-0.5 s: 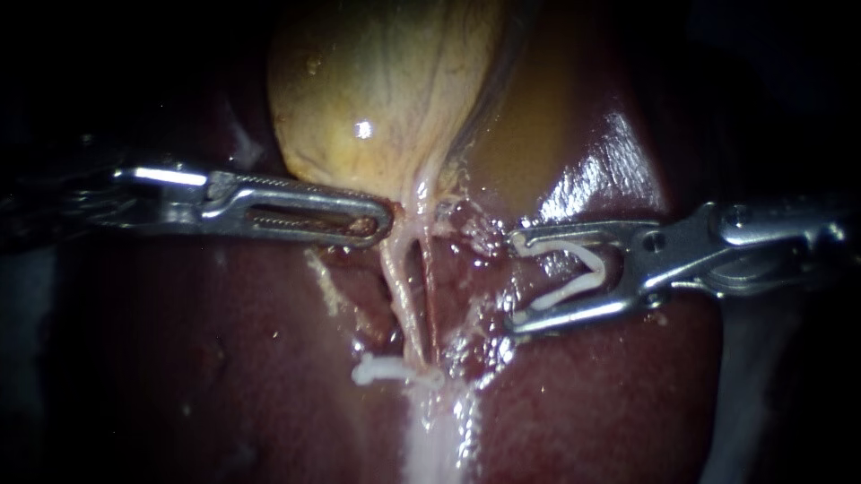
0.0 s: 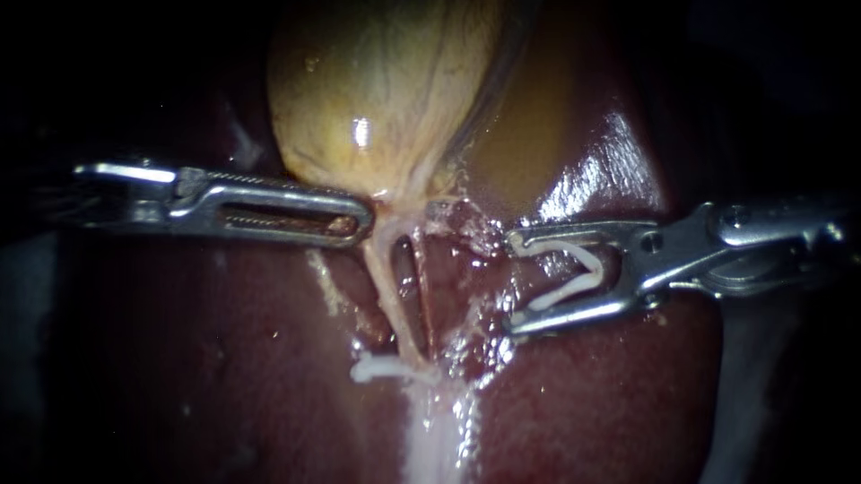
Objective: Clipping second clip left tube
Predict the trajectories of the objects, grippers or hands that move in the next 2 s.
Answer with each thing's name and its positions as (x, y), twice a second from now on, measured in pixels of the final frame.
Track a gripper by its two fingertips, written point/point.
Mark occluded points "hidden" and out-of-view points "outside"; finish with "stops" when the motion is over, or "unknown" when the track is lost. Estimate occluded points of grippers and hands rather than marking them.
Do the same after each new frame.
white surgical clip: (558, 274) (507, 293) (441, 327) (402, 364) (386, 365)
right gripper: (509, 238)/(509, 327) (457, 258)/(445, 348) (398, 292)/(381, 376) (358, 334)/(344, 412) (337, 354)/(332, 390)

